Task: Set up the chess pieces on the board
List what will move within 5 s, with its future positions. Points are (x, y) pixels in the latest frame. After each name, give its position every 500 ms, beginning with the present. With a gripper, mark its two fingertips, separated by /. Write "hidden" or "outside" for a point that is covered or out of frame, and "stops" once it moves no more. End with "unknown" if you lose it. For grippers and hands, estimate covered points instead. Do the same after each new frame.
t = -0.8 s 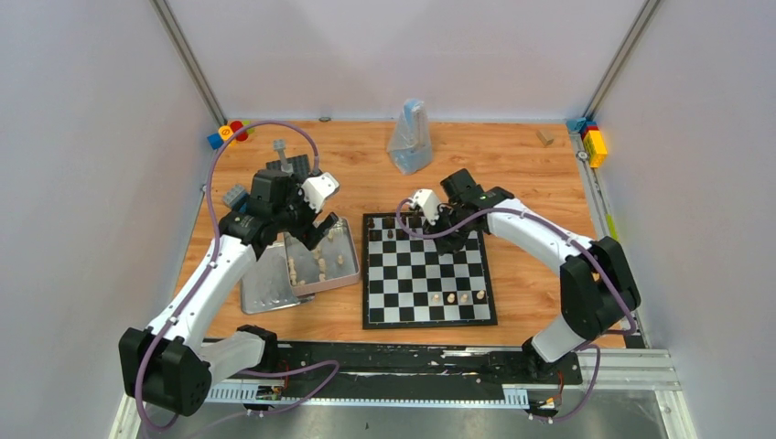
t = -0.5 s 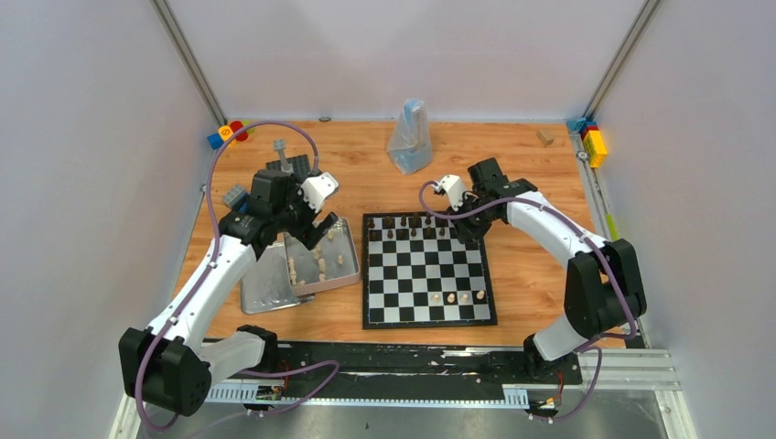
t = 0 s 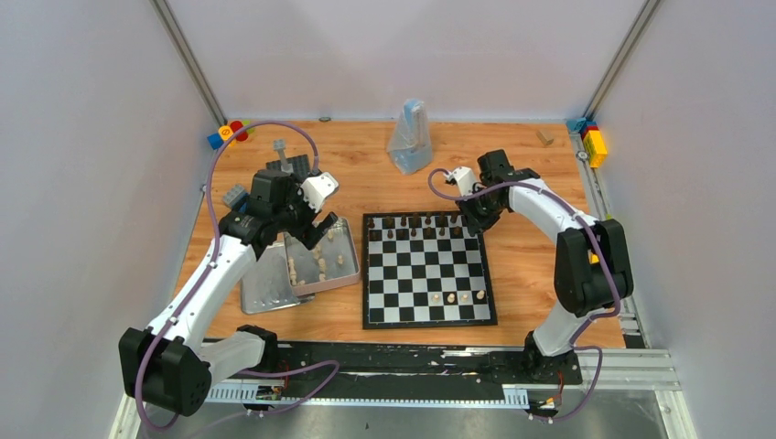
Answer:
pink metal tin holding light chess pieces: (323, 256) (323, 256) (323, 256) (323, 256) (323, 256) (323, 256) (323, 256) (323, 256) (320, 253) (310, 244) (306, 239)
robot's left gripper: (302, 206)/(326, 231) (302, 208)/(326, 233) (302, 208)/(325, 233) (302, 208)/(325, 233) (302, 209)/(325, 234) (301, 209)/(325, 233) (274, 222)/(300, 242) (271, 238)/(295, 252) (273, 231)/(287, 237) (267, 224)/(278, 228) (267, 208)/(280, 214)
robot's right gripper: (470, 232)/(473, 230) (470, 232)/(472, 230) (470, 229)/(472, 227) (469, 229)/(471, 227) (467, 231)/(472, 226) (466, 227)/(476, 218) (468, 220)/(483, 207) (467, 230)/(480, 218) (465, 231)/(479, 219) (468, 228)/(481, 218) (472, 225)/(487, 214)

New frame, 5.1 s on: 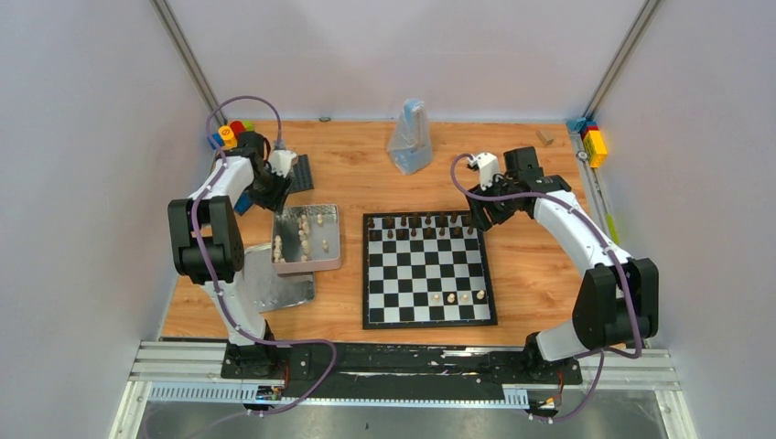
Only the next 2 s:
robot's left gripper: (266, 207)/(281, 214) (244, 184)/(274, 195) (231, 171)/(268, 179) (233, 174)/(272, 181) (239, 182)/(276, 190)
robot's right gripper: (473, 224)/(488, 214) (487, 202)/(511, 191) (500, 182)/(534, 172) (511, 178)/(549, 171) (513, 181)/(550, 174)

